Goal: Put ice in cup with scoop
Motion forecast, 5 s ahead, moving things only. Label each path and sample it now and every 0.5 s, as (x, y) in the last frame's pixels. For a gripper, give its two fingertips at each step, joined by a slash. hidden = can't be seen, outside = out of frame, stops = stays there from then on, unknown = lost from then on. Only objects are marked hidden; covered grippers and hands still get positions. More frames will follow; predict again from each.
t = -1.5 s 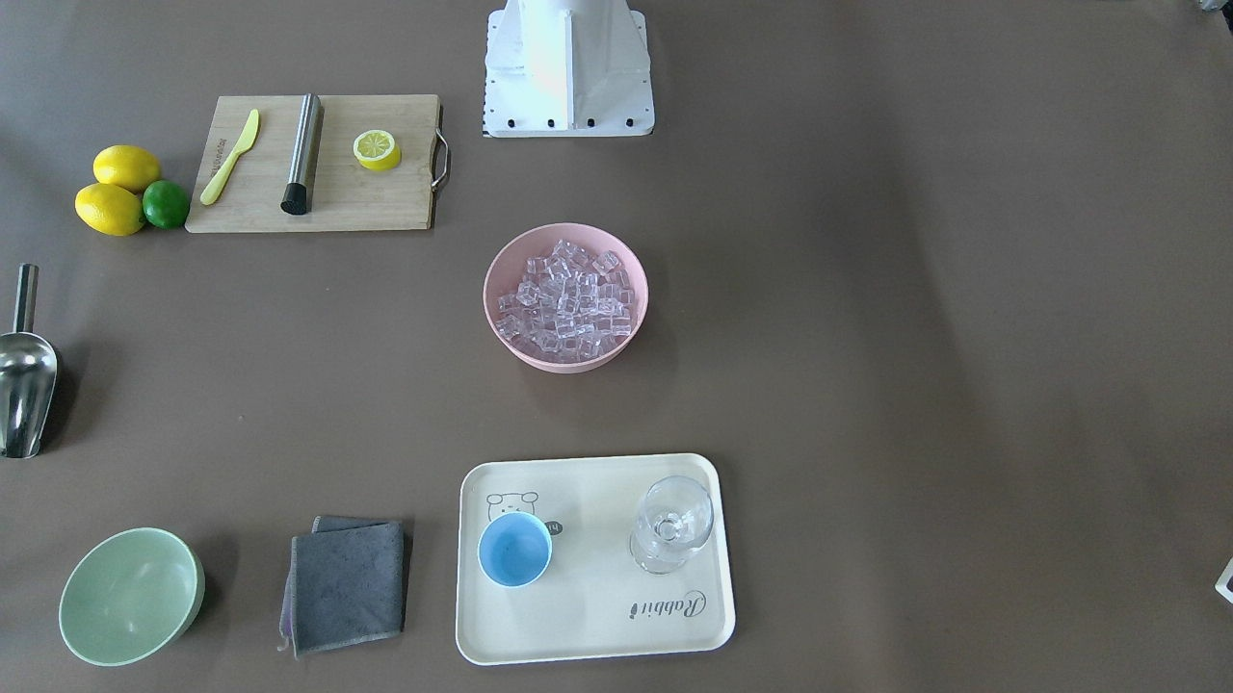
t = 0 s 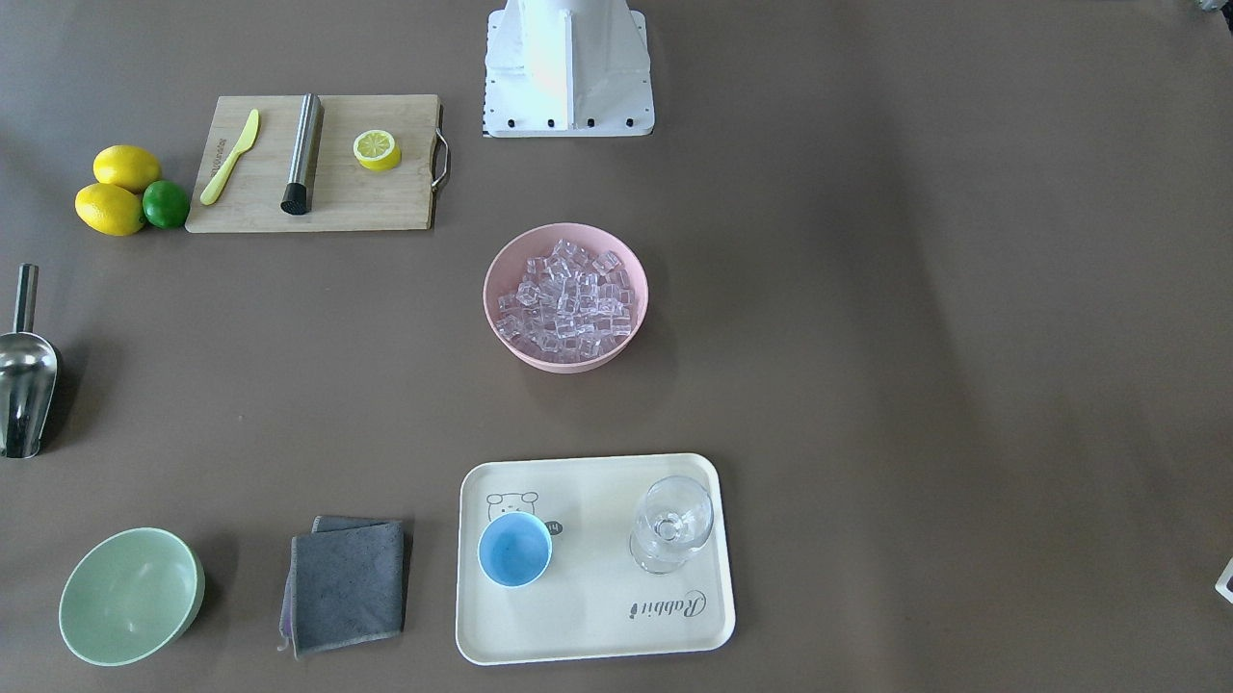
metal scoop: (21, 379) (21, 379) (21, 379) (21, 379) (21, 379) (21, 379) (21, 379) (21, 379) (31, 367) (41, 356) (63, 310)
robot's left gripper: outside outside outside outside/(1184, 268) (1090, 318)/(1029, 288) (819, 297)/(785, 243) (719, 279)/(696, 227) (703, 305)/(683, 255) (702, 335)/(685, 282) (690, 369)/(681, 313) (669, 378)/(667, 320)
robot's right gripper: outside outside outside outside (20, 298)/outside (49, 304)/outside (65, 306)/outside (54, 306)/(32, 309) (62, 289)/(45, 291) (73, 272)/(55, 276) (71, 241)/(52, 248)

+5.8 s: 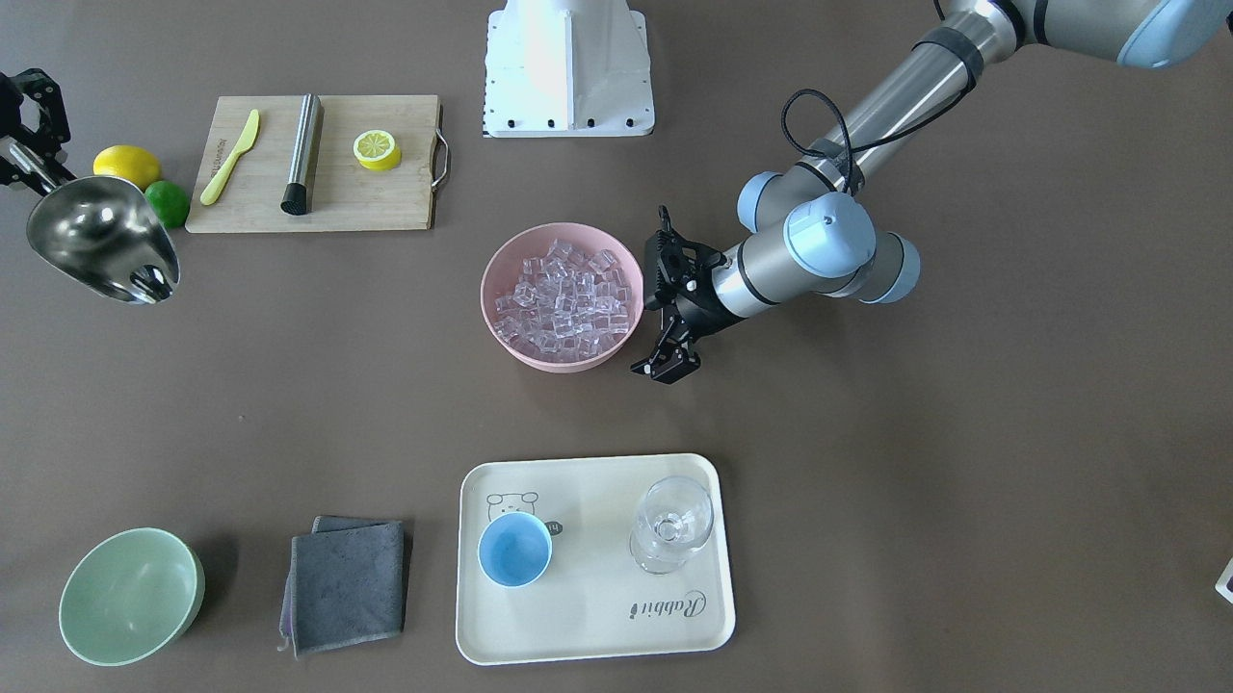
metal scoop: (98, 233) (165, 215) (232, 197) (289, 189) (325, 203) (361, 217) (390, 235) (412, 260) (438, 276) (449, 281) (457, 284)
robot's left gripper: (632, 377)/(633, 316) (617, 362)/(621, 303) (610, 353)/(616, 295) (606, 348)/(613, 290) stops
robot's right gripper: (74, 181)/(56, 194) (111, 157)/(96, 171) (168, 162)/(156, 177) (179, 151)/(170, 167) (210, 142)/(204, 159) (262, 181)/(257, 199) (301, 201)/(297, 219) (321, 228)/(317, 246) (348, 239)/(344, 256) (358, 242)/(354, 258) (370, 241)/(366, 258)

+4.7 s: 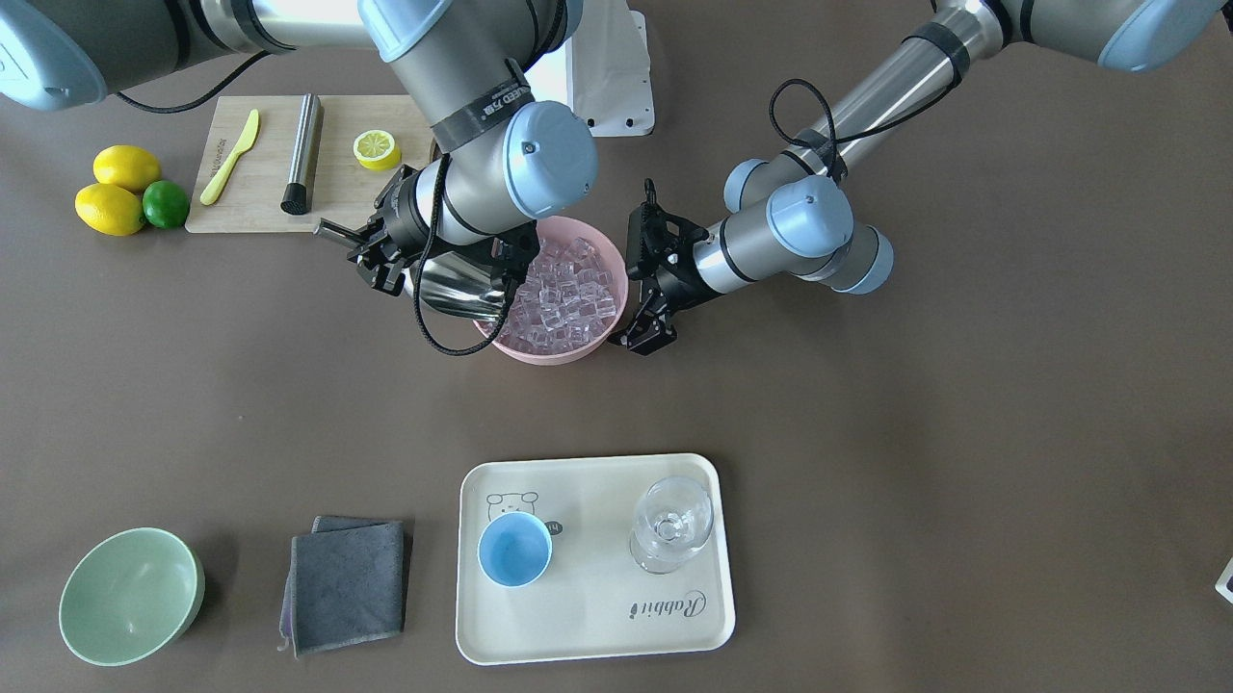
metal scoop: (453, 283) (460, 284) (468, 285) (480, 288) (492, 290) (496, 293) (495, 292) (492, 289) (488, 286) (492, 289) (499, 294)
robot's left gripper: (605, 346)/(610, 287) (605, 346)/(609, 287) (604, 346)/(609, 287) (604, 346)/(609, 287) (604, 346)/(609, 287) (604, 346)/(608, 287) (607, 346)/(611, 288) (622, 344)/(626, 286) (624, 345)/(627, 286) (627, 349)/(630, 291) (627, 366)/(628, 306)
robot's right gripper: (362, 240)/(358, 257) (374, 243)/(370, 260) (379, 244)/(375, 261) (395, 245)/(390, 261) (415, 253)/(410, 269) (425, 261)/(419, 276) (418, 259)/(412, 274) (400, 247)/(394, 261) (405, 246)/(398, 261) (410, 254)/(403, 268) (421, 259)/(413, 273)

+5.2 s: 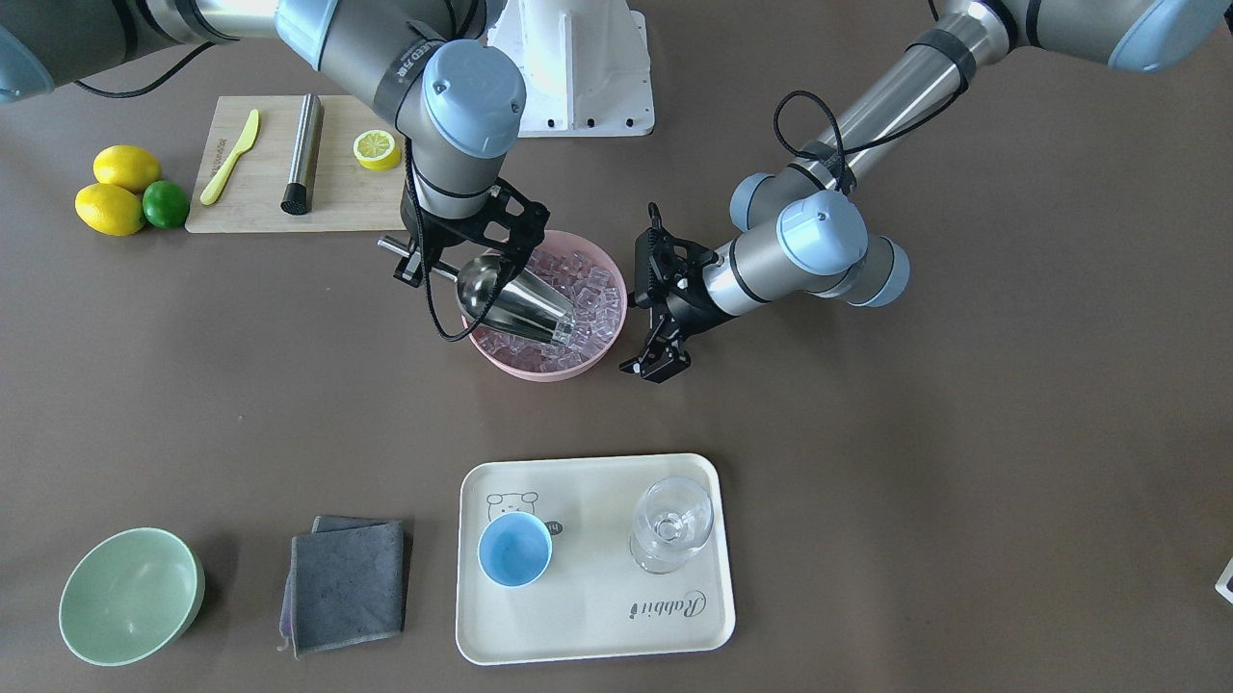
metal scoop: (503, 296) (513, 291) (524, 286) (533, 280) (513, 248) (477, 262) (436, 296) (395, 330) (394, 357) (396, 386) (413, 416)
robot's left gripper: (619, 374)/(620, 313) (616, 378)/(618, 318) (616, 378)/(618, 318) (615, 377)/(617, 317) (617, 376)/(620, 315) (677, 349)/(673, 286) (721, 332)/(711, 269) (736, 339)/(722, 275) (754, 349)/(738, 284) (840, 374)/(809, 310) (942, 393)/(893, 332)
robot's right gripper: (427, 260)/(420, 274) (438, 264)/(430, 277) (451, 259)/(443, 272) (464, 248)/(455, 261) (443, 221)/(432, 234) (443, 219)/(431, 231) (405, 252)/(392, 264) (361, 265)/(346, 276) (345, 265)/(328, 275) (360, 294)/(342, 303) (385, 325)/(367, 335)

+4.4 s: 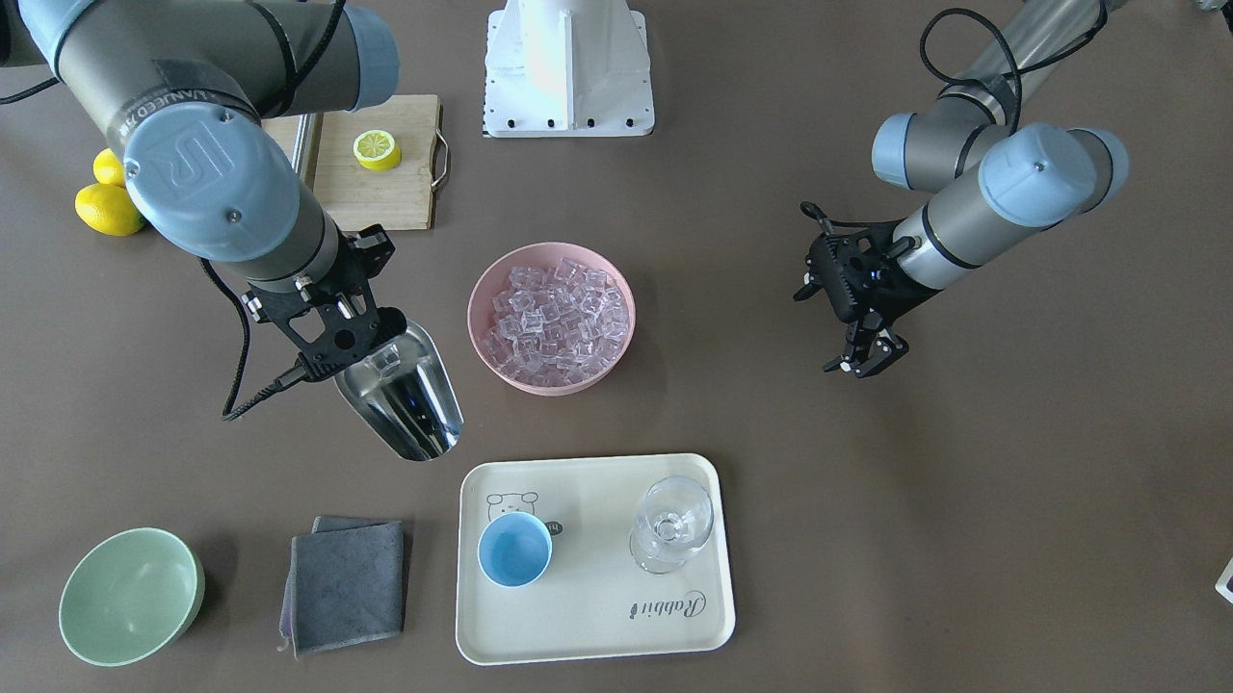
metal scoop: (393, 381) (411, 412) (429, 443) (443, 463) (450, 458) (456, 454) (437, 448) (402, 440) (281, 380) (175, 330) (163, 333)
robot's left gripper: (825, 370)/(796, 306) (936, 393)/(888, 331) (987, 389)/(927, 336) (1159, 342)/(1081, 304) outside/(1191, 260) outside/(1217, 236) outside/(1223, 233) outside/(1225, 236) stops
robot's right gripper: (356, 287)/(338, 297) (382, 322)/(364, 332) (391, 348)/(372, 358) (397, 362)/(379, 372) (410, 364)/(391, 373) (407, 356)/(388, 366) (399, 352)/(381, 363) (339, 327)/(318, 339) (238, 260)/(216, 267) (192, 232)/(172, 234) (195, 248)/(177, 248)

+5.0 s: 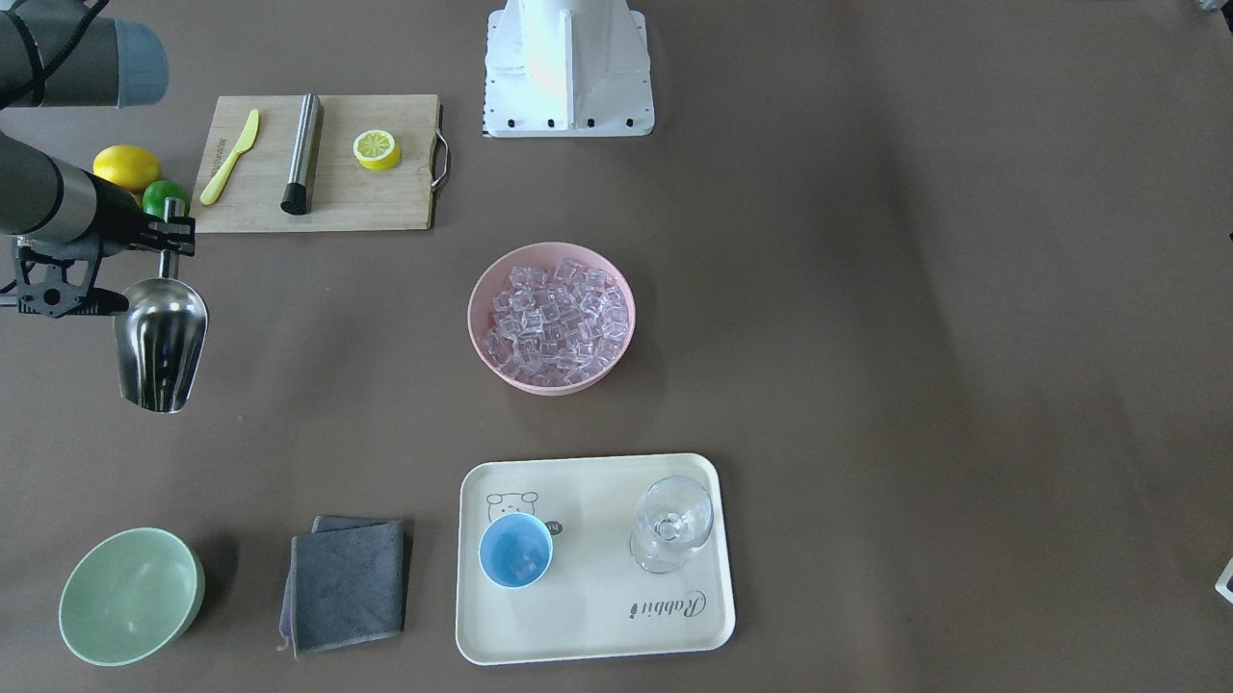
metal scoop: (162, 333) (175, 338) (189, 344) (166, 338) (138, 330) (119, 329) (115, 337) (113, 343) stops
robot's right gripper: (192, 247)/(175, 247) (223, 260)/(206, 260) (220, 269)/(204, 269) (181, 248)/(164, 247) (152, 247)/(135, 247) (141, 261)/(122, 261) (123, 288)/(74, 290) (60, 293)/outside outside outside outside

